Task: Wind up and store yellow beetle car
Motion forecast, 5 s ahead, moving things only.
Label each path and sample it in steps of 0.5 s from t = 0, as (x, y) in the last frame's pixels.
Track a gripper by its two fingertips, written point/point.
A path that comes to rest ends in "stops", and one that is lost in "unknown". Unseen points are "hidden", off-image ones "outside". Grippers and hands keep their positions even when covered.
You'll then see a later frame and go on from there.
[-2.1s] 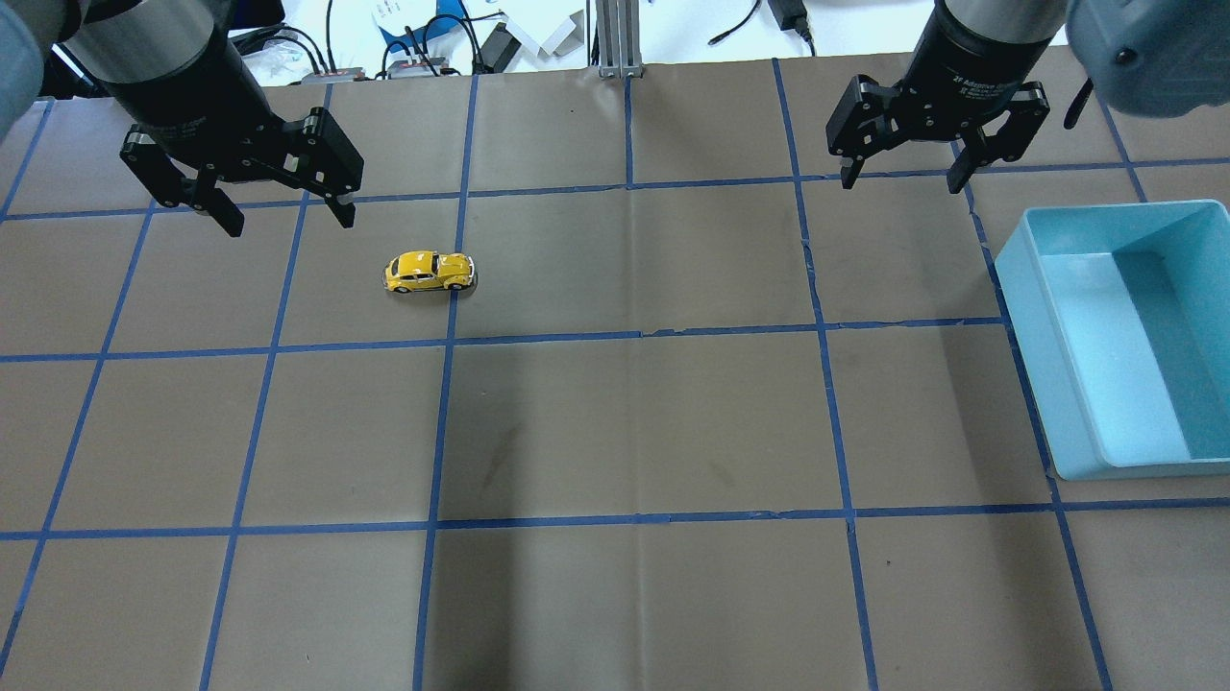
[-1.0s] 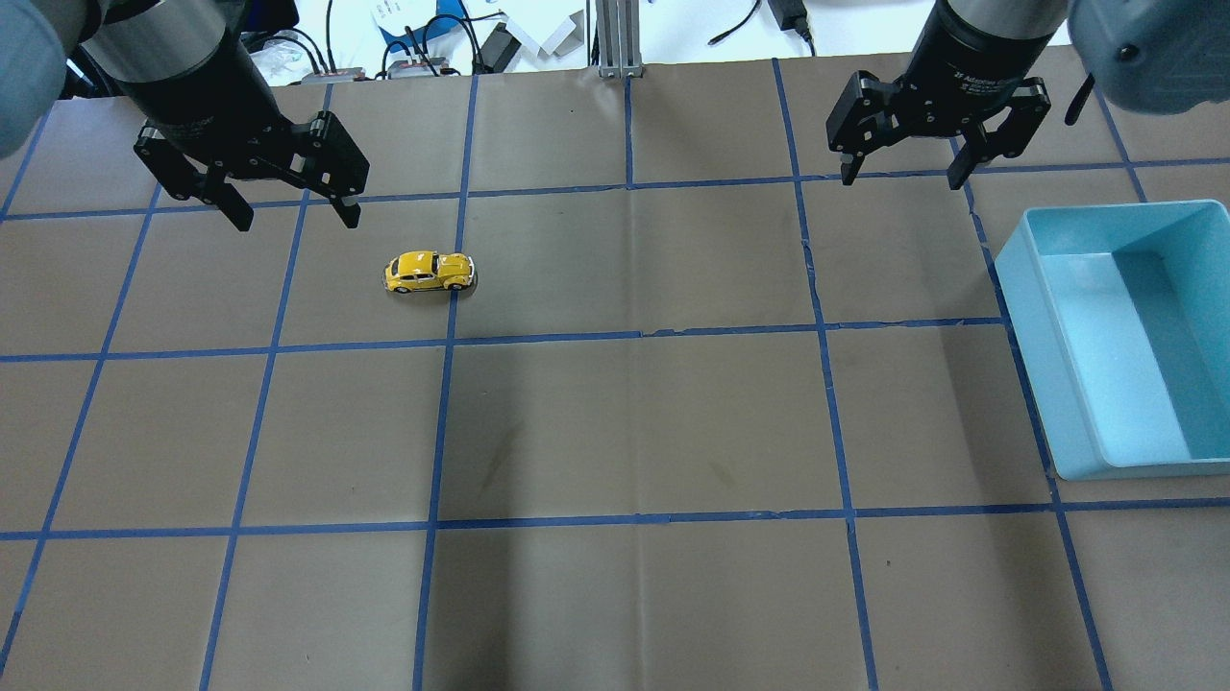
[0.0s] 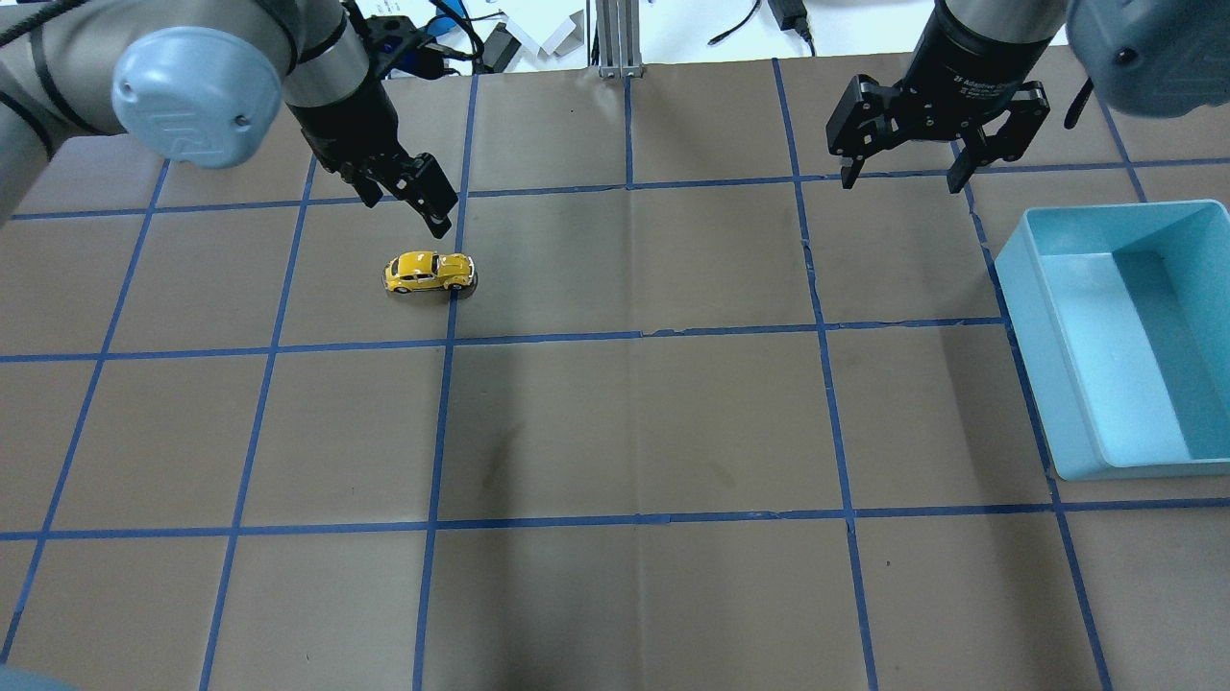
robot's left gripper: (376, 204)/(439, 231) (417, 201)/(452, 247) (444, 187)/(449, 244) (428, 206)/(419, 261) (417, 230)/(410, 280) (426, 236)/(422, 285) (431, 237)/(427, 284) (432, 239)/(429, 285) (431, 244)/(428, 281) (423, 250)/(422, 272) (425, 243)/(424, 265)

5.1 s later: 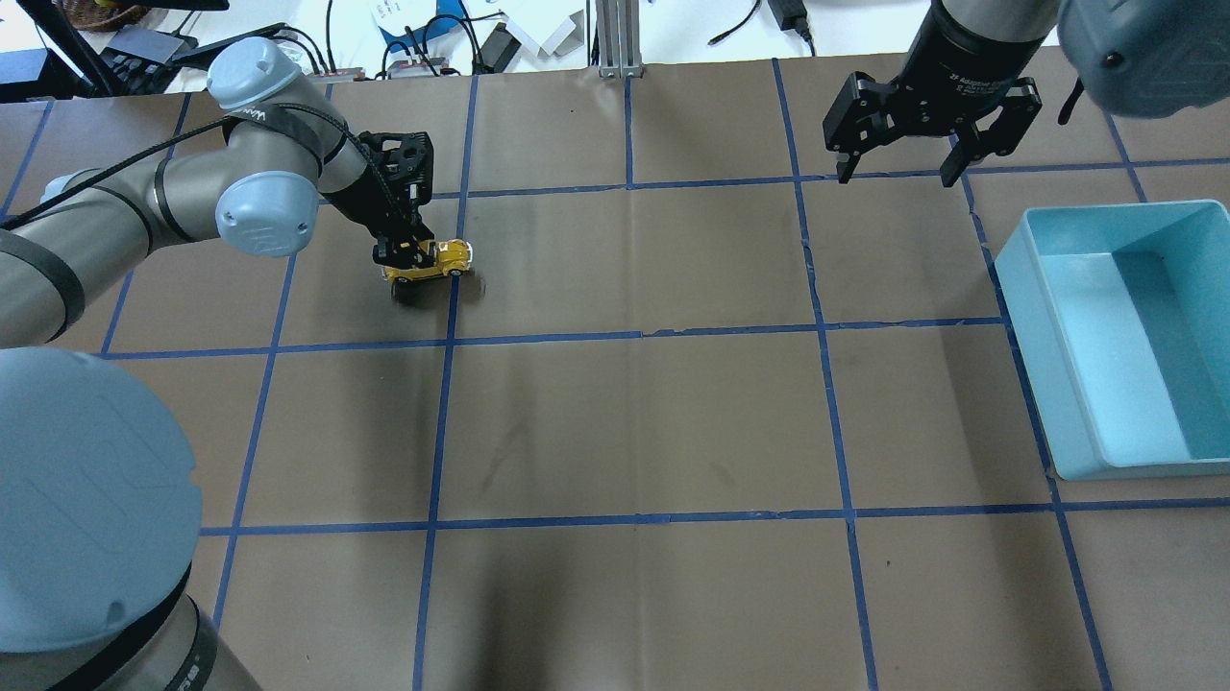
yellow beetle toy car: (427, 261) (443, 280) (447, 290) (444, 291) (441, 290) (435, 290) (427, 290) (417, 290) (407, 290) (395, 290) (380, 290)
robot's left gripper: (427, 242)/(426, 264) (444, 263)/(444, 285) (448, 271)/(446, 293) (444, 271)/(443, 293) (441, 270)/(439, 292) (436, 270)/(434, 293) (429, 271)/(427, 293) (418, 270)/(416, 292) (406, 271)/(404, 293) (396, 270)/(394, 292) (382, 271)/(380, 294)
robot's right gripper: (845, 175)/(941, 179) (843, 176)/(939, 179) (847, 176)/(943, 180) (852, 173)/(948, 179) (859, 173)/(955, 179) (856, 174)/(953, 180) (857, 175)/(954, 180) (857, 177)/(953, 182) (859, 178)/(954, 183) (860, 176)/(956, 180) (869, 169)/(969, 171)

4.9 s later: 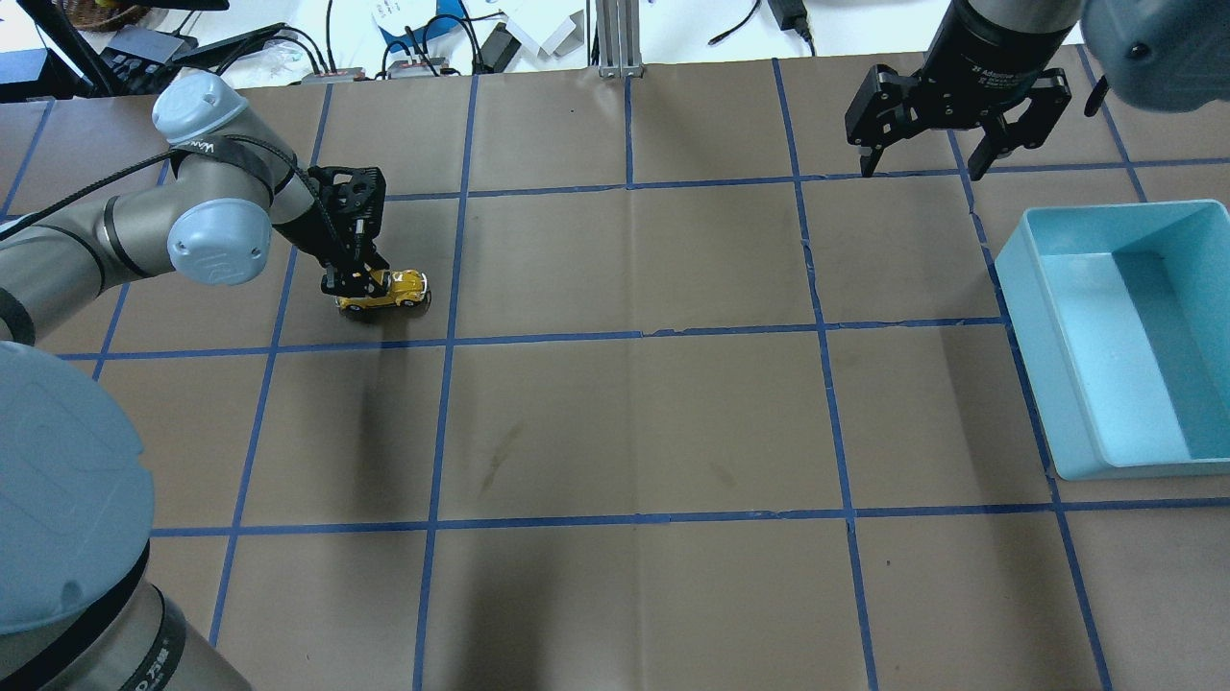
yellow beetle toy car: (381, 290) (377, 290) (367, 292) (350, 292) (340, 293) (335, 294) (328, 294) (334, 295) (375, 291) (454, 285) (560, 278)
robot's left gripper: (382, 271)/(380, 293) (380, 272)/(377, 294) (368, 272)/(366, 294) (349, 272)/(346, 295) (339, 274)/(336, 296) (336, 274)/(333, 297) (329, 276)/(326, 298) (325, 276)/(322, 298) (318, 253)/(312, 303) (312, 237)/(309, 293) (328, 213)/(338, 269)

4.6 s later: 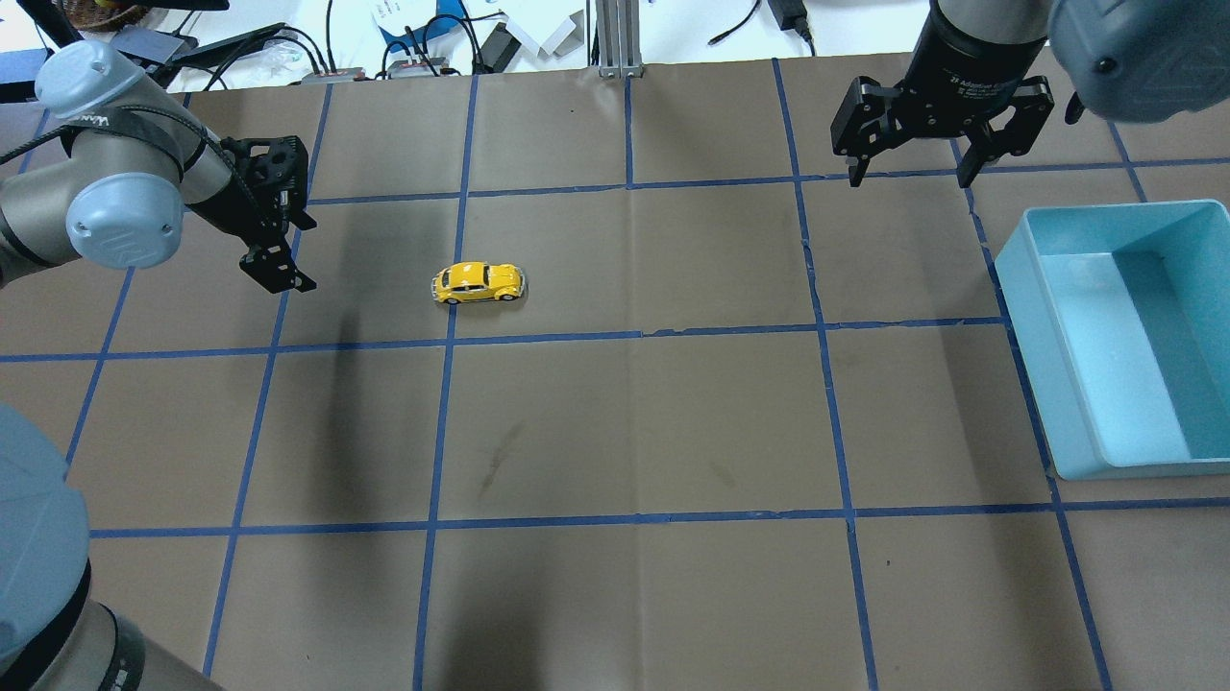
yellow beetle toy car: (479, 284) (591, 276) (716, 266) (820, 258) (913, 251) stops
robot's left gripper: (311, 232)/(311, 288) (339, 203)/(354, 261) (355, 155)/(389, 219) (276, 148)/(342, 212) (244, 192)/(340, 230) (268, 226)/(373, 235) (254, 215)/(362, 219) (196, 205)/(305, 203) (173, 209)/(283, 203) stops
robot's right gripper: (858, 179)/(958, 180) (859, 179)/(959, 180) (862, 192)/(962, 193) (865, 200)/(967, 202) (861, 210)/(954, 196) (888, 206)/(950, 159) (933, 207)/(958, 146) (951, 226)/(945, 168) (942, 246)/(924, 192) (941, 252)/(921, 200) (936, 268)/(919, 222)

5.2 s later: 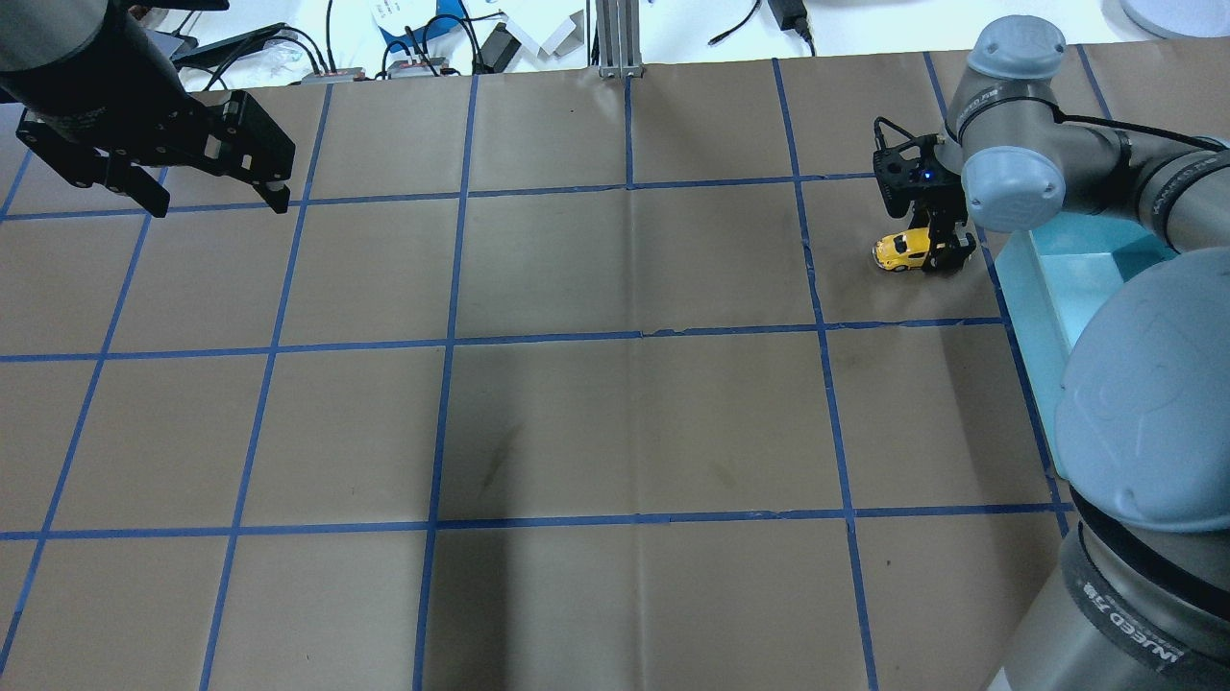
yellow beetle toy car: (921, 250) (934, 204) (1004, 185) (1112, 226) (1172, 290) (1134, 335) (1122, 341) stops
robot's right gripper: (934, 266)/(921, 228) (937, 227)/(930, 199) (978, 174)/(983, 140) (1105, 227)/(1134, 205) (1167, 283)/(1208, 277) (1121, 328)/(1160, 330) (1111, 332)/(1148, 333) (1116, 325)/(1160, 325) (1146, 285)/(1228, 284) (1180, 184)/outside (973, 128)/(1077, 132)

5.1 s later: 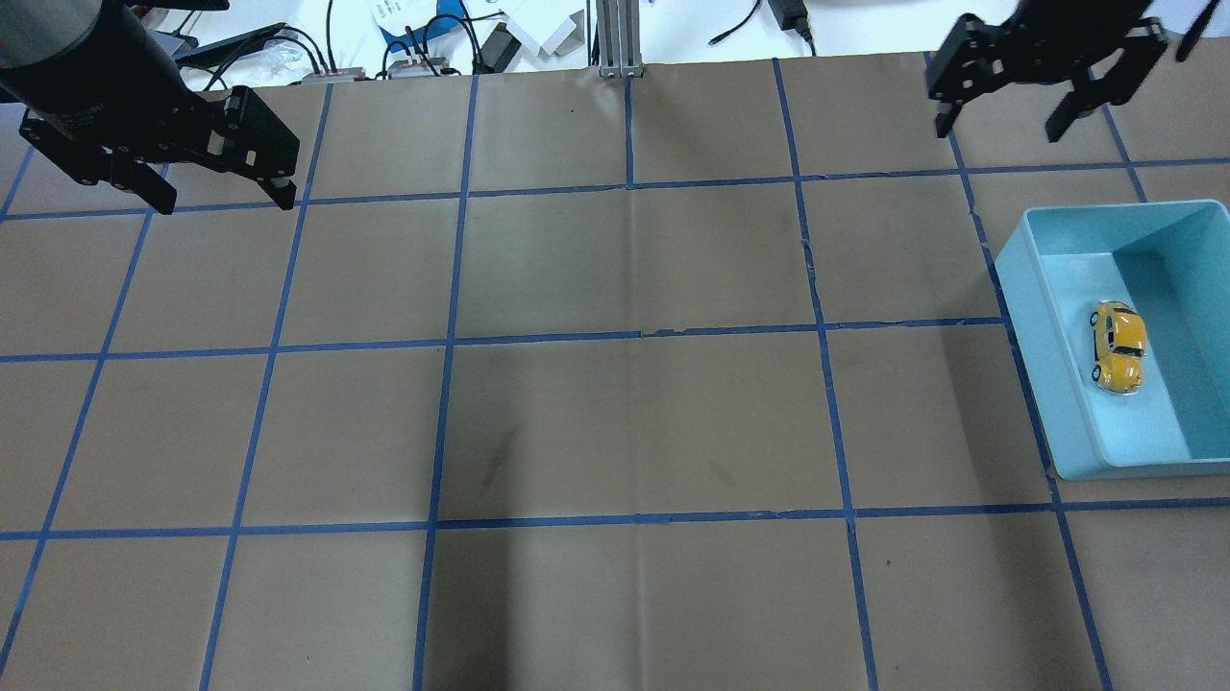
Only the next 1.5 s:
robot's right gripper: (943, 130)/(1047, 134) (810, 153)/(915, 157) (795, 144)/(899, 148) (795, 145)/(898, 149)

